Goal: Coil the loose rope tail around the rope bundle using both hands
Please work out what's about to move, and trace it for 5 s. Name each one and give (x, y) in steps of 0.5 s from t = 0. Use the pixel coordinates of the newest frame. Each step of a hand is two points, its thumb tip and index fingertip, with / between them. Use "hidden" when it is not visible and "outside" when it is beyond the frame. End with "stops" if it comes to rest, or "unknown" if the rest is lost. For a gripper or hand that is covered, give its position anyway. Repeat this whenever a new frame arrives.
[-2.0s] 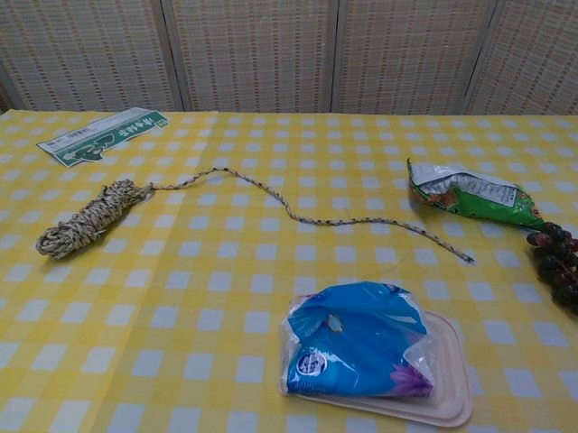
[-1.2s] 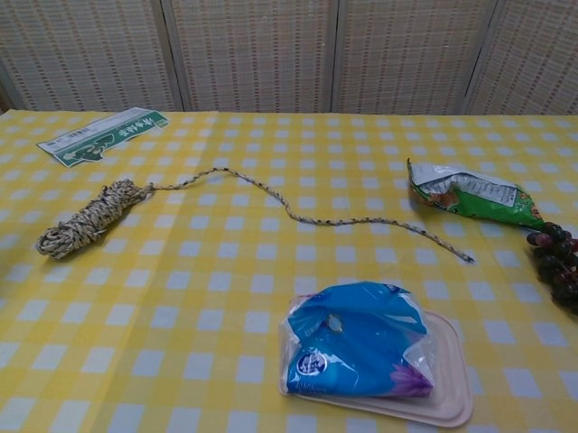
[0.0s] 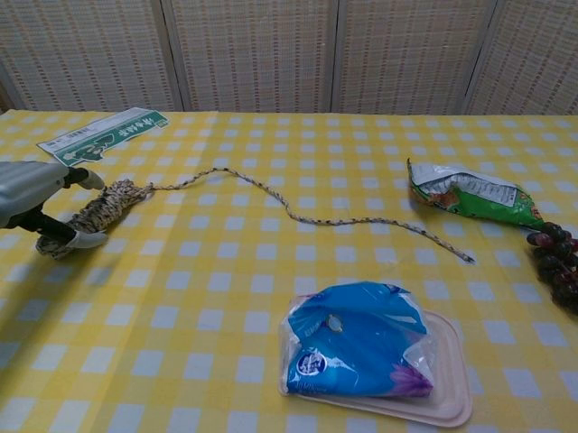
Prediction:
braided rope bundle with tail: (93, 218) (93, 218) (93, 218) (92, 216) (90, 212) (81, 210) (81, 195) (88, 159) (95, 116) (92, 110) (89, 113)
left robot hand: (107, 238)/(103, 186) (102, 243)/(90, 202) (108, 235)/(86, 206) (107, 232)/(79, 208) (107, 223)/(74, 207) (94, 226)/(65, 206) (92, 212)/(67, 189) (103, 174)/(77, 148) (114, 133)/(87, 102) (111, 126)/(83, 94) (109, 128)/(80, 96)
right robot hand: outside outside outside outside outside outside outside outside (502, 156)/(470, 133) (424, 189)/(405, 173) (389, 215)/(375, 200)

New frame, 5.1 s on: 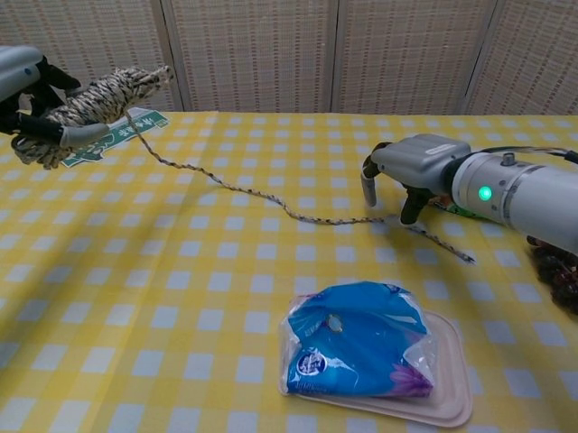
braided rope bundle with tail: (88, 114) (86, 118) (82, 122) (80, 124) (80, 124) (76, 109) (108, 89) (170, 91) (236, 98) (238, 61) (171, 24)
left robot hand: (108, 129)/(79, 97) (105, 134)/(76, 101) (102, 137)/(73, 105) (100, 139)/(72, 107) (100, 139)/(71, 106) (96, 121)/(66, 91) (127, 99)/(98, 73) (186, 103)/(159, 74) (248, 113)/(224, 80) (258, 74)/(227, 39) (200, 16)/(161, 0)
right robot hand: (385, 219)/(371, 205) (377, 222)/(370, 210) (372, 224)/(368, 216) (370, 224)/(370, 218) (370, 220)/(371, 215) (366, 197)/(366, 193) (313, 122)/(315, 115) (270, 57)/(273, 52) (247, 12)/(250, 9) (283, 22)/(284, 14) (324, 79)/(325, 73)

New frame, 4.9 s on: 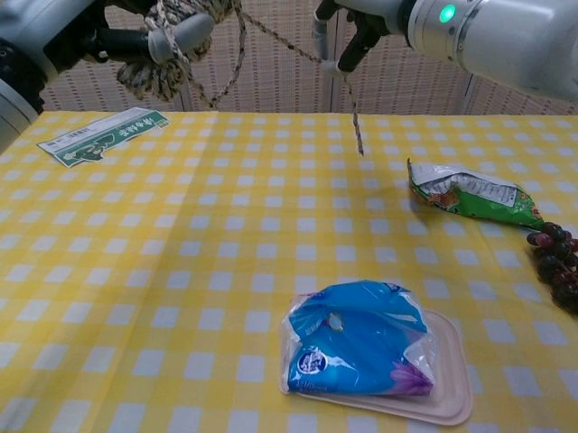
braided rope bundle with tail: (182, 29) (126, 4) (110, 5) (103, 11) (110, 22) (157, 61) (206, 87) (219, 57) (163, 14) (126, 8) (133, 12)
left robot hand: (211, 20)/(172, 0) (155, 0)/(119, 0) (132, 0)/(98, 0) (130, 1)/(97, 0) (128, 25)/(92, 0) (170, 70)/(141, 40) (215, 99)/(190, 60) (222, 76)/(201, 31) (191, 3)/(154, 0) (143, 1)/(107, 0) (130, 7)/(94, 0)
right robot hand: (322, 66)/(322, 60) (336, 130)/(337, 124) (338, 176)/(340, 171) (319, 193)/(320, 189) (292, 178)/(292, 172) (226, 53)/(226, 48) (208, 0)/(208, 0) (244, 11)/(244, 2) (281, 62)/(282, 56) (305, 116)/(307, 111) (328, 147)/(329, 143)

